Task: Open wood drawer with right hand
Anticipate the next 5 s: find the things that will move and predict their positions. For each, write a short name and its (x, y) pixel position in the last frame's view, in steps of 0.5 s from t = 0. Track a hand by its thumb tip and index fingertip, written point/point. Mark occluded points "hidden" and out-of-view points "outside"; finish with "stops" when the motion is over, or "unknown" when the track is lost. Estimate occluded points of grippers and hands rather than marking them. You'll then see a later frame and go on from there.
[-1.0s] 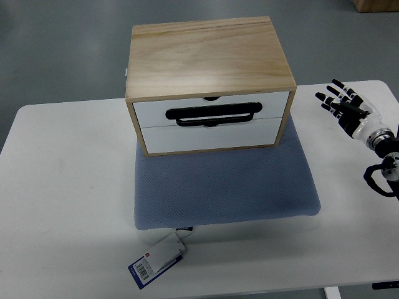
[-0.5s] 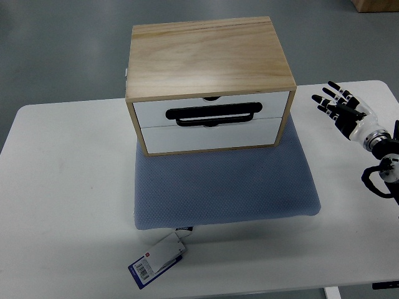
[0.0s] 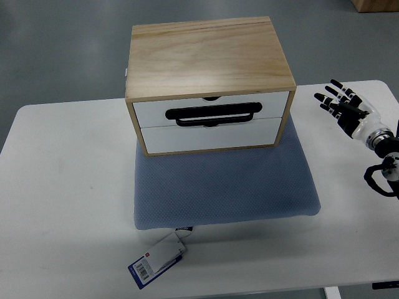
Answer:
white-fronted wooden drawer with black handle: (212, 110) (212, 110) (212, 110) (212, 110) (212, 110) (212, 110) (212, 110) (212, 110) (212, 111) (213, 111) (213, 120)
black and white robot hand: (315, 95)/(332, 81) (318, 90)/(335, 75) (337, 75)/(355, 59) outside outside (234, 74)/(202, 29) (214, 124)/(176, 90) (215, 145)/(179, 115) (218, 147)/(187, 115) (224, 150)/(196, 117) (231, 161)/(199, 129)

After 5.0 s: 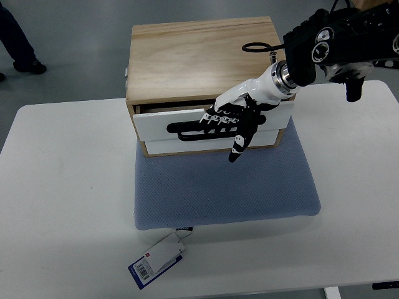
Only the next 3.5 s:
white-fronted wooden drawer with black handle: (213, 120) (215, 127) (216, 128) stops
black and white robot hand: (231, 161)/(199, 129) (239, 174)/(201, 144) (243, 142)/(204, 106) (248, 109)/(207, 68) (257, 81)/(219, 38) (284, 71)/(269, 39) (311, 61)/(320, 40) (328, 55)/(350, 41)

